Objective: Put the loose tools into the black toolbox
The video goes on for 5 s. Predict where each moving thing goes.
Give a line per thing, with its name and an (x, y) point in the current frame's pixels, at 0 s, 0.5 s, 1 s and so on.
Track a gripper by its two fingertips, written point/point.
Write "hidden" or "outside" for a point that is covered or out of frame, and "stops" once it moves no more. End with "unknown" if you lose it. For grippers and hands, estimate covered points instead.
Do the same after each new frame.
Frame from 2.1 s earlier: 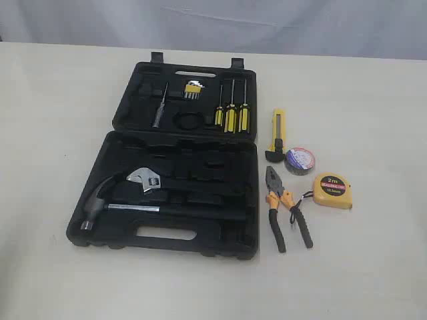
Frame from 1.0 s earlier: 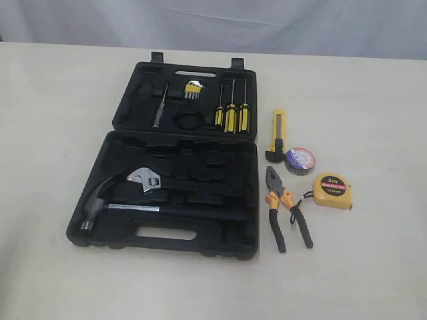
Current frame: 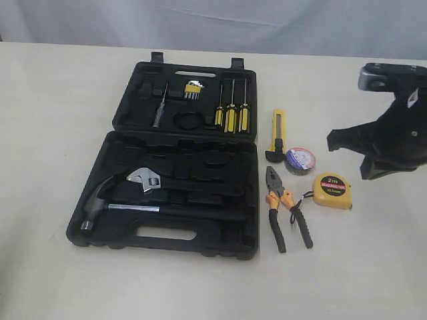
yellow tape measure: (332, 191) (332, 191) (332, 191) (332, 191) (333, 191) (335, 191) (306, 150) (211, 114) (135, 125) (123, 139) (124, 146)
robot's right gripper: (371, 170)/(371, 170) (361, 172)/(361, 172) (328, 165)/(385, 169) (316, 182)/(369, 188) (308, 189)/(358, 194) (312, 191)/(351, 194) (308, 149)/(352, 150) (174, 104)/(221, 104) (107, 125)/(148, 127) (96, 148)/(136, 148) (99, 149)/(138, 148)

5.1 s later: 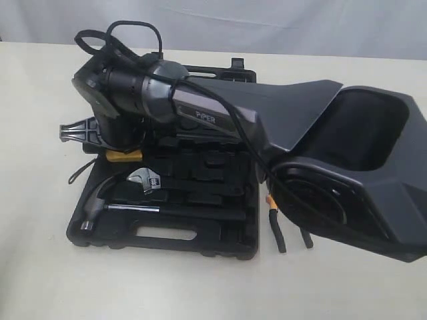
robot's right gripper: (100, 150)/(139, 149) (99, 152)/(138, 150) (87, 140)/(133, 139) (93, 122)/(131, 119) (103, 152)/(103, 152) (110, 138)/(110, 138) (120, 148)/(120, 147) (129, 76)/(129, 76) (273, 93)/(273, 93) (319, 155)/(319, 155) (286, 148)/(325, 145)

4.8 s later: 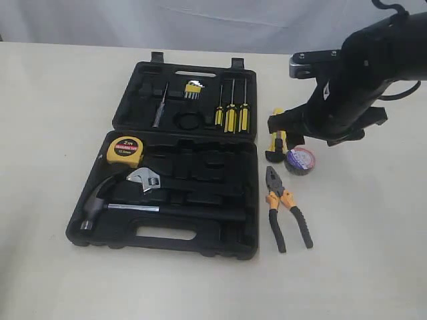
roll of electrical tape: (300, 161) (300, 161) (300, 161) (300, 161) (300, 161) (301, 161) (309, 154) (316, 92) (223, 82) (196, 109) (189, 116)
yellow utility knife: (277, 136) (277, 136) (277, 136) (277, 136) (277, 136) (280, 128) (281, 133) stops
robot's right gripper: (291, 144)/(330, 141) (282, 151)/(319, 148) (292, 153)/(330, 149) (287, 153)/(324, 149) (284, 153)/(326, 148) (282, 164)/(323, 160) (291, 160)/(323, 156) (294, 96)/(331, 92) (201, 89)/(235, 81) (174, 121)/(202, 113) (169, 124)/(197, 116)

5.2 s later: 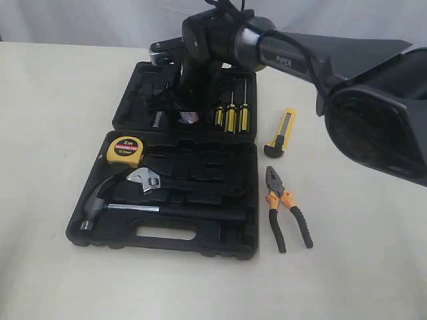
robot's right gripper: (169, 124)/(196, 116) (173, 126)/(200, 117) (171, 126)/(204, 115) (186, 102)/(187, 102) (186, 118)/(186, 118) (182, 116)/(182, 116) (185, 113)/(185, 113) (186, 104)/(186, 104) (240, 21)/(240, 21) (290, 108)/(292, 108) (267, 126)/(298, 129)

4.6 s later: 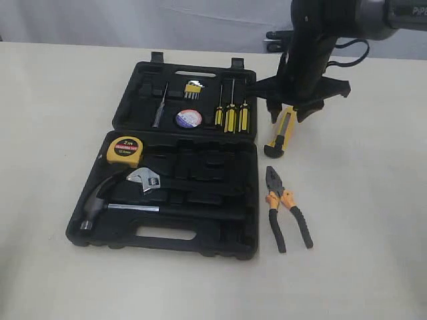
yellow utility knife: (281, 133) (281, 133) (282, 135) (262, 128) (208, 107) (158, 88) (131, 86) (133, 95) hidden (136, 101) (137, 101)
robot's right gripper: (280, 117)/(296, 116) (269, 130)/(300, 133) (274, 140)/(293, 143) (277, 145)/(294, 145) (257, 99)/(276, 97) (124, 71)/(146, 71) (123, 82)/(141, 83) (119, 90)/(136, 92) (122, 94)/(139, 96) (119, 95)/(143, 96) (109, 93)/(147, 95)

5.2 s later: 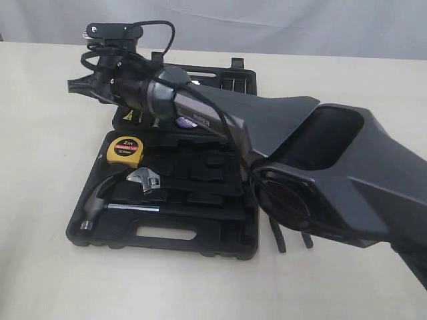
robot's right gripper: (110, 90)/(134, 90) (118, 65)/(118, 65) (137, 99)/(137, 99) (132, 97)/(132, 97) (128, 87)/(128, 87) (138, 12)/(138, 12) (326, 143)/(326, 143) (301, 177)/(310, 173) (270, 183)/(297, 173) (258, 178)/(286, 167) (262, 182)/(289, 173)

